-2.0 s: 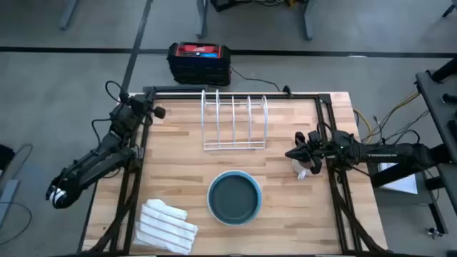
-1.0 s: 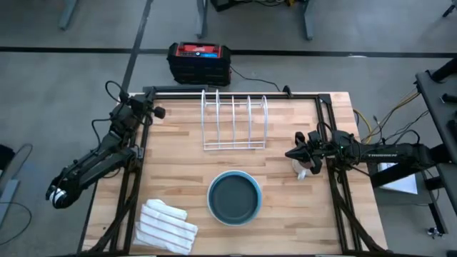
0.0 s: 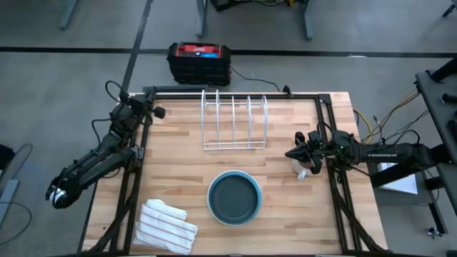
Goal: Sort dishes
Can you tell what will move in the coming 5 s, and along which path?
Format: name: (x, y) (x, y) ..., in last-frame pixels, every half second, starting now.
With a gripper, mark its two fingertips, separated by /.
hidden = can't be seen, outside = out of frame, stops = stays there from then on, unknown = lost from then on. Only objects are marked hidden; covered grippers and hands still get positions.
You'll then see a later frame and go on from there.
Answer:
robot's left gripper: (153, 90)/(153, 90) (153, 90)/(153, 90) (153, 90)/(153, 90) (153, 90)/(153, 90) (151, 87)/(151, 87) (161, 95)/(161, 95) (181, 112)/(181, 112) (197, 138)/(197, 138) (201, 163)/(201, 163) (207, 178)/(207, 178) (201, 170)/(201, 170)
robot's right gripper: (285, 155)/(285, 155) (285, 155)/(285, 155) (285, 155)/(285, 155) (285, 155)/(285, 155) (285, 154)/(285, 154) (285, 154)/(285, 154) (285, 154)/(285, 154) (285, 154)/(285, 154) (289, 149)/(289, 149) (281, 143)/(281, 143) (266, 150)/(266, 150)

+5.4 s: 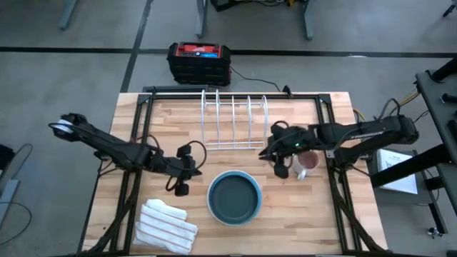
dark gray plate: (234, 198) (234, 198) (234, 198) (235, 197) (235, 197) (239, 195) (250, 177) (258, 134) (263, 106) (263, 103) (261, 102)
robot's left gripper: (202, 174)/(202, 174) (204, 174)/(204, 174) (204, 174)/(204, 174) (204, 172)/(204, 172) (205, 173)/(205, 173) (206, 173)/(206, 173) (211, 171)/(211, 171) stops
robot's right gripper: (259, 160)/(259, 157) (251, 178)/(251, 172) (247, 179)/(247, 173) (245, 180)/(245, 174) (243, 178)/(244, 175) (242, 171)/(242, 171) (250, 151)/(250, 151) (266, 127)/(266, 127) (259, 109)/(259, 109) (255, 111)/(255, 111) (255, 118)/(255, 119)

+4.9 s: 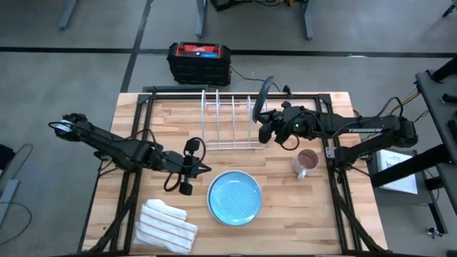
dark gray plate: (262, 100) (259, 106) (257, 112) (256, 118) (257, 123) (258, 125) (258, 124) (258, 123) (257, 116) (257, 111) (257, 111)
robot's right gripper: (255, 117)/(255, 117) (254, 123)/(254, 123) (251, 130)/(251, 130) (250, 133)/(250, 133) (251, 133)/(251, 133) (252, 133)/(251, 133) (254, 132)/(251, 132) (256, 130)/(251, 129) (258, 124)/(253, 122) (262, 113)/(262, 107) (259, 111)/(259, 111)

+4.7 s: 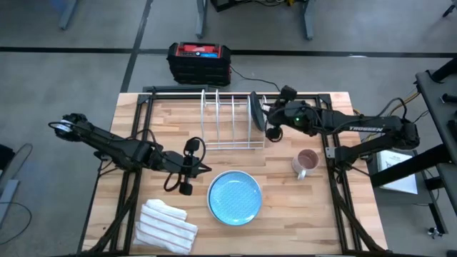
robot's right gripper: (262, 110)/(263, 105) (257, 113)/(257, 113) (255, 107)/(255, 107) (252, 104)/(252, 104) (254, 101)/(254, 101) (254, 99)/(254, 99) (254, 99)/(254, 99) (253, 98)/(253, 98) (253, 100)/(253, 100) (252, 106)/(252, 106) (254, 107)/(254, 107)

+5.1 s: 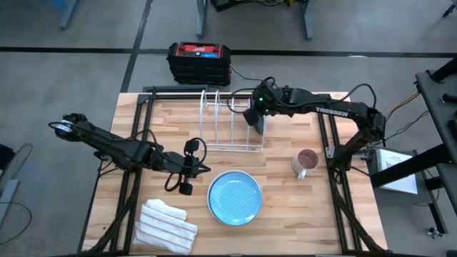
dark gray plate: (257, 115) (257, 115) (257, 115) (257, 115) (257, 112) (255, 108) (255, 106) (254, 104) (256, 108) (256, 111) (258, 114)
robot's left gripper: (211, 170)/(211, 170) (211, 170)/(211, 170) (210, 170)/(210, 170) (210, 170)/(210, 170) (210, 170)/(210, 170) (210, 170)/(210, 170) (210, 170)/(210, 170) (209, 166)/(209, 166) (208, 162)/(208, 162) stops
robot's right gripper: (254, 107)/(254, 107) (253, 108)/(255, 107) (252, 109)/(257, 106) (252, 111)/(257, 108) (251, 112)/(256, 110) (252, 110)/(254, 110) (252, 112)/(253, 111) (255, 107)/(255, 107) (252, 113)/(253, 113) (253, 116)/(253, 116) (257, 118)/(257, 118)

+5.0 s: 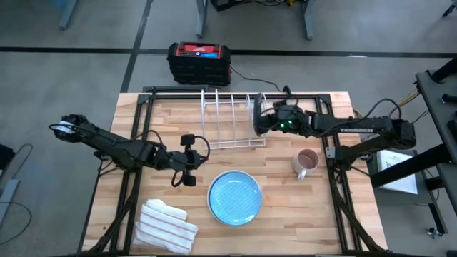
robot's right gripper: (257, 118)/(257, 118) (260, 122)/(260, 122) (259, 121)/(261, 120) (259, 121)/(262, 120) (262, 123)/(266, 122) (283, 121)/(287, 120) (275, 119)/(276, 118) (272, 116)/(272, 116) (279, 120)/(279, 120) (269, 128)/(269, 128) (271, 122)/(271, 122)

